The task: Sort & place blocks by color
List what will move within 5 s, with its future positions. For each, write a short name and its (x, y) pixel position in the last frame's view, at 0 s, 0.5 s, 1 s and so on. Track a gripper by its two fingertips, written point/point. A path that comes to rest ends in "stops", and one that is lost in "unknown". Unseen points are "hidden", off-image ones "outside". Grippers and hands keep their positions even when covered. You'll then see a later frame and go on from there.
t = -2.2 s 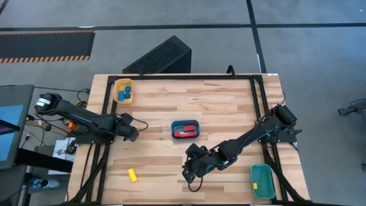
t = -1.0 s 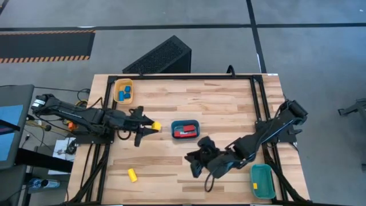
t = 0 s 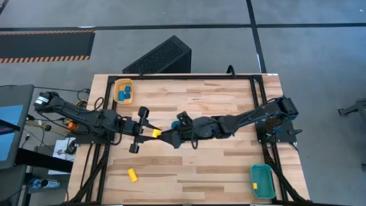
yellow cube: (157, 133) (159, 134) (168, 129) hidden hidden hidden hidden (261, 172) stops
yellow cylinder: (132, 175) (132, 175) (132, 175) (132, 175) (132, 175) (132, 175) (132, 175) (132, 175) (139, 173) (148, 174) (158, 169)
robot's left gripper: (160, 131)/(159, 137) (163, 133)/(161, 138) (165, 123)/(164, 134) (159, 122)/(162, 130) (155, 122)/(160, 129) (157, 131)/(159, 138) (139, 158)/(138, 168) (132, 168)/(125, 177) (140, 170)/(134, 179) (145, 172)/(143, 175) (171, 161)/(171, 166)
robot's right gripper: (157, 137)/(161, 133) (153, 138)/(156, 136) (162, 134)/(164, 131) (221, 150)/(225, 146) (255, 180)/(261, 178) (254, 183)/(264, 178) (229, 170)/(239, 165) (217, 161)/(225, 153) (211, 162)/(220, 155) (185, 171)/(192, 164) (172, 171)/(177, 164)

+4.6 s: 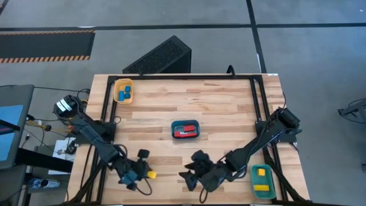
yellow cylinder: (150, 174) (159, 168) (169, 162) (178, 157) (186, 153) hidden hidden hidden hidden hidden (263, 192)
robot's left gripper: (151, 172)/(150, 176) (173, 158)/(172, 163) (174, 158)/(174, 163) (174, 157)/(174, 162) (173, 147)/(173, 157) (152, 116)/(156, 126) (151, 110)/(154, 120) (148, 106)/(151, 115) (146, 109)/(149, 118) (138, 105)/(141, 114) (133, 99)/(137, 108)
robot's right gripper: (179, 173)/(185, 165) (171, 170)/(177, 163) (170, 165)/(176, 159) (169, 160)/(172, 158) (183, 157)/(186, 154) (238, 167)/(243, 164) (259, 187)/(264, 185) (265, 189)/(270, 186) (261, 192)/(266, 189) (261, 187)/(267, 184) (254, 184)/(264, 180)

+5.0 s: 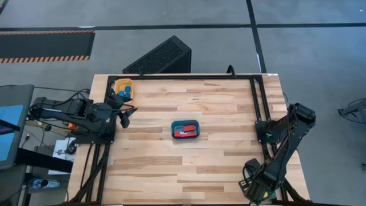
robot's left gripper: (133, 99)/(137, 108) (137, 98)/(140, 107) (136, 102)/(137, 104) (147, 97)/(147, 97) (152, 83)/(152, 83) (147, 92)/(147, 92) (140, 98)/(140, 98) (134, 95)/(134, 95) (136, 99)/(136, 99) (139, 103)/(139, 103) (136, 103)/(136, 103)
robot's right gripper: (254, 184)/(264, 180) (202, 137)/(208, 134) (182, 106)/(182, 105) (203, 100)/(203, 100) (221, 97)/(221, 97) (227, 107)/(227, 106) (230, 113)/(230, 112) (230, 111)/(230, 110) (228, 116)/(228, 116) (228, 118)/(228, 118) (233, 118)/(233, 118)

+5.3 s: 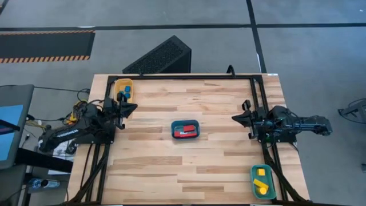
robot's left gripper: (138, 105)/(138, 105) (143, 111)/(143, 111) (144, 114)/(144, 114) (145, 116)/(145, 116) (143, 114)/(143, 114) (140, 113)/(140, 113) (141, 112)/(141, 112) stops

